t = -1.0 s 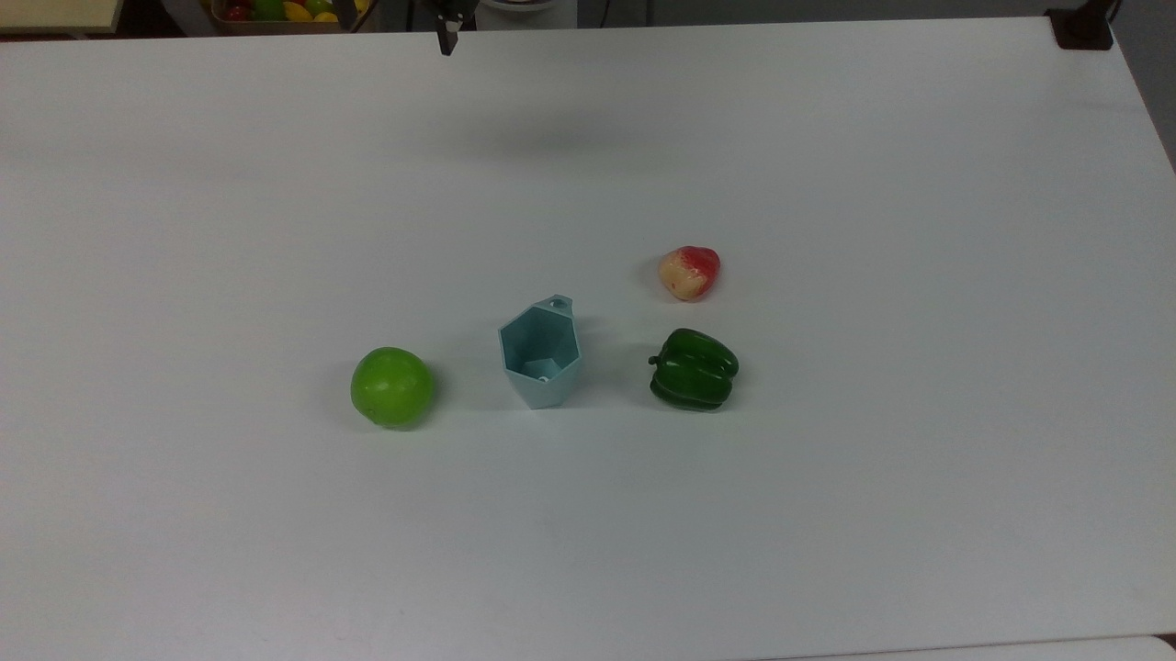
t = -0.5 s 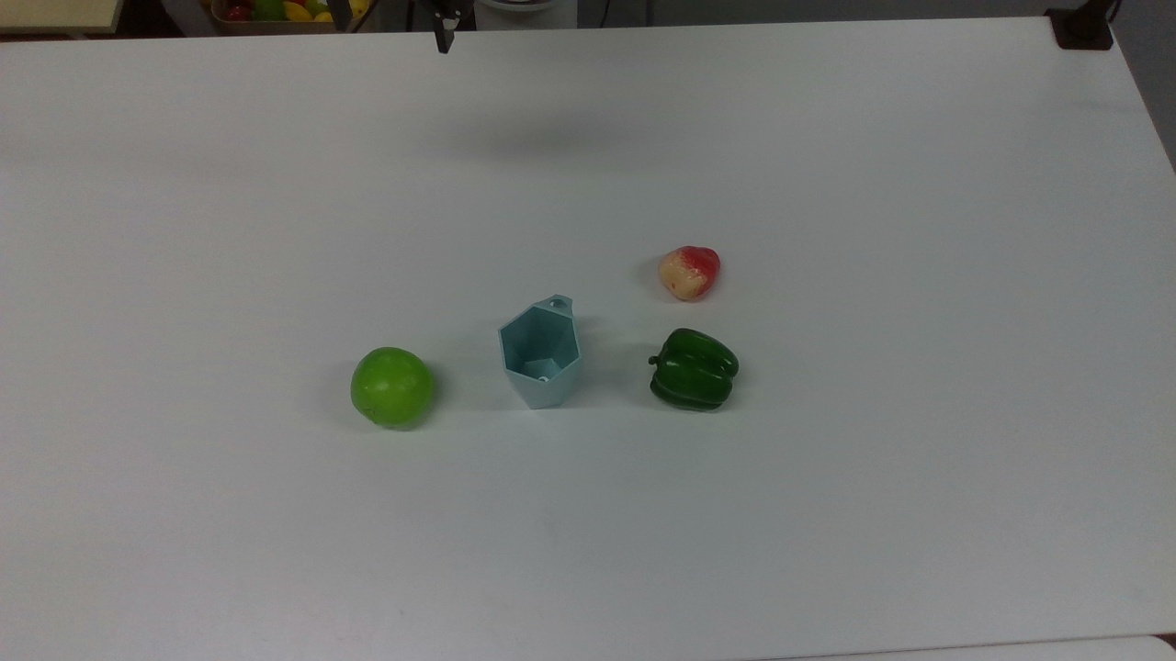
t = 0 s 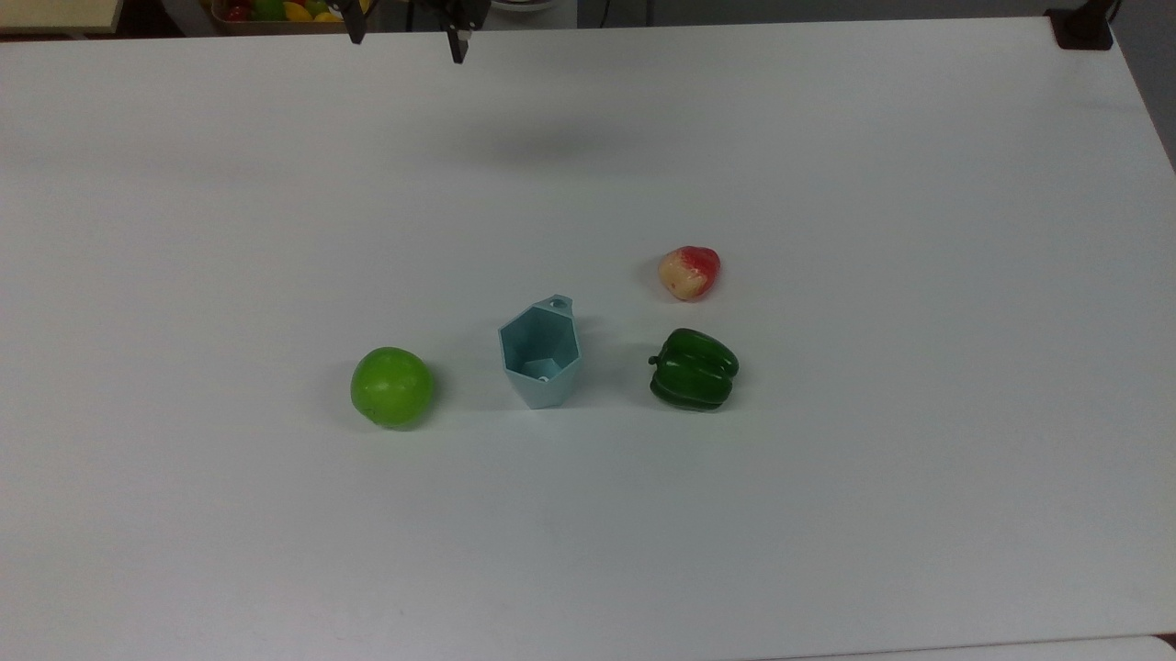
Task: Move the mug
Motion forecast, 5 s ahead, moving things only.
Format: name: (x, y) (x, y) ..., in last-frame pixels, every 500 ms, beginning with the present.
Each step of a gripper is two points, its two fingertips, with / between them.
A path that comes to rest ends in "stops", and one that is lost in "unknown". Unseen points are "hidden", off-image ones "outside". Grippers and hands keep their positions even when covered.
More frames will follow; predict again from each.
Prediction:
light blue hexagonal mug: (540, 353) (540, 353) (540, 353) (540, 353) (540, 353) (540, 353) (538, 354) (531, 347) (522, 296) (494, 187) (487, 188)
gripper: (362, 38)/(453, 56) (432, 144)/(522, 158) (521, 248)/(601, 273) (541, 281)/(614, 312) (541, 295)/(605, 328) (540, 303)/(592, 330) (550, 314)/(578, 329) (550, 318)/(570, 329) (536, 258)/(559, 267) (506, 144)/(529, 151) (493, 147)/(514, 154)

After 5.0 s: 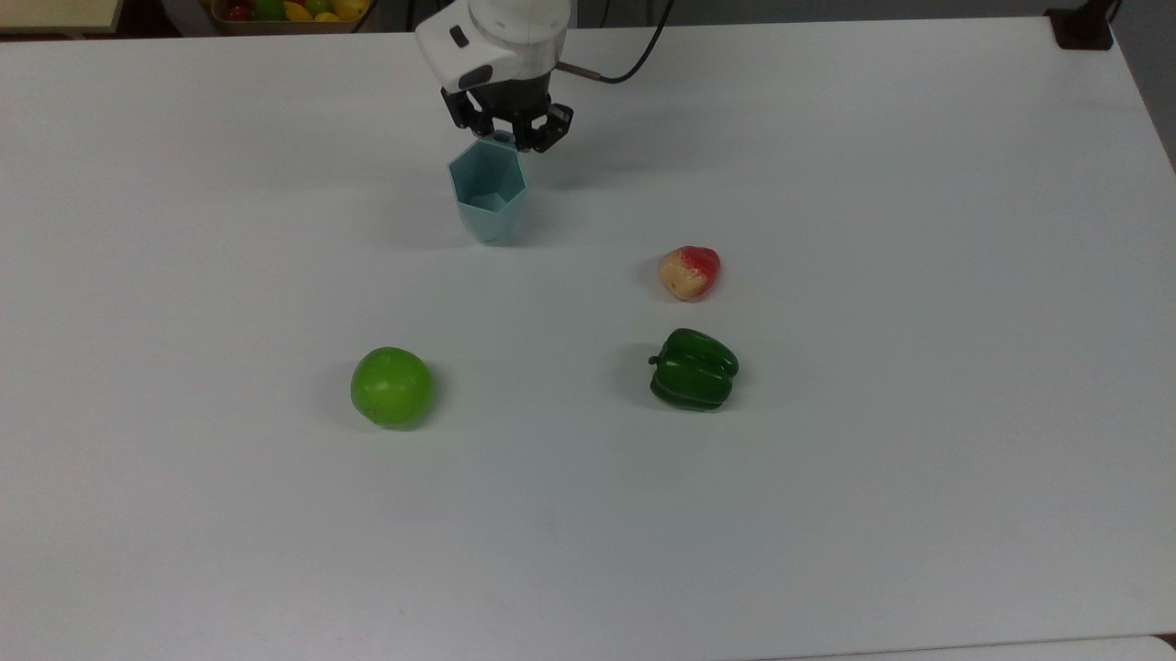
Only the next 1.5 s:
gripper: (492, 150)/(514, 157) (490, 156)/(523, 167) (444, 134)/(520, 163) (372, 66)/(461, 93)

